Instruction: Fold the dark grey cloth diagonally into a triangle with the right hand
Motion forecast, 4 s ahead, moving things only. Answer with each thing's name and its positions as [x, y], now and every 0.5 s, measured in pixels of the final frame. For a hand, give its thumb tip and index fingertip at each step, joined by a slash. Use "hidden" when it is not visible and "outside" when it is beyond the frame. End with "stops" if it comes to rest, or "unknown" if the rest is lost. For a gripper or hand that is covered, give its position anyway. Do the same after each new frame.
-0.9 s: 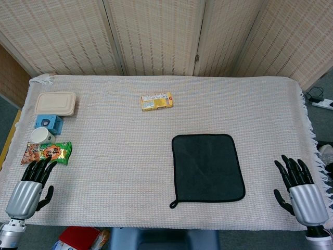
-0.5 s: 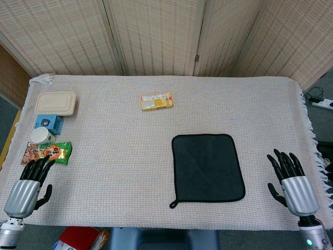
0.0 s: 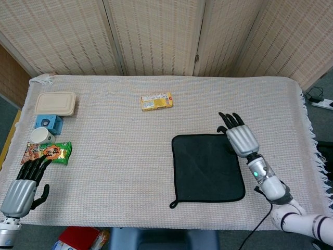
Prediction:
dark grey cloth with yellow underside: [207, 169] [207, 169] [207, 169] [207, 169] [207, 169] [208, 170] [211, 173] [215, 177] [217, 179]
left robot hand: [47, 185]/[52, 160] [41, 182]/[43, 157] [37, 180]/[40, 155] [35, 179]/[38, 154] [35, 179]/[38, 154] [39, 180]/[42, 155] [45, 182]/[49, 157] [48, 183]/[53, 159] [49, 184]/[54, 159]
right robot hand: [218, 131]/[219, 113] [186, 127]/[184, 108] [178, 131]/[176, 113] [175, 135]/[171, 117] [175, 137]/[170, 118] [185, 143]/[178, 123] [208, 165]/[198, 142] [228, 182]/[217, 158] [236, 187]/[226, 164]

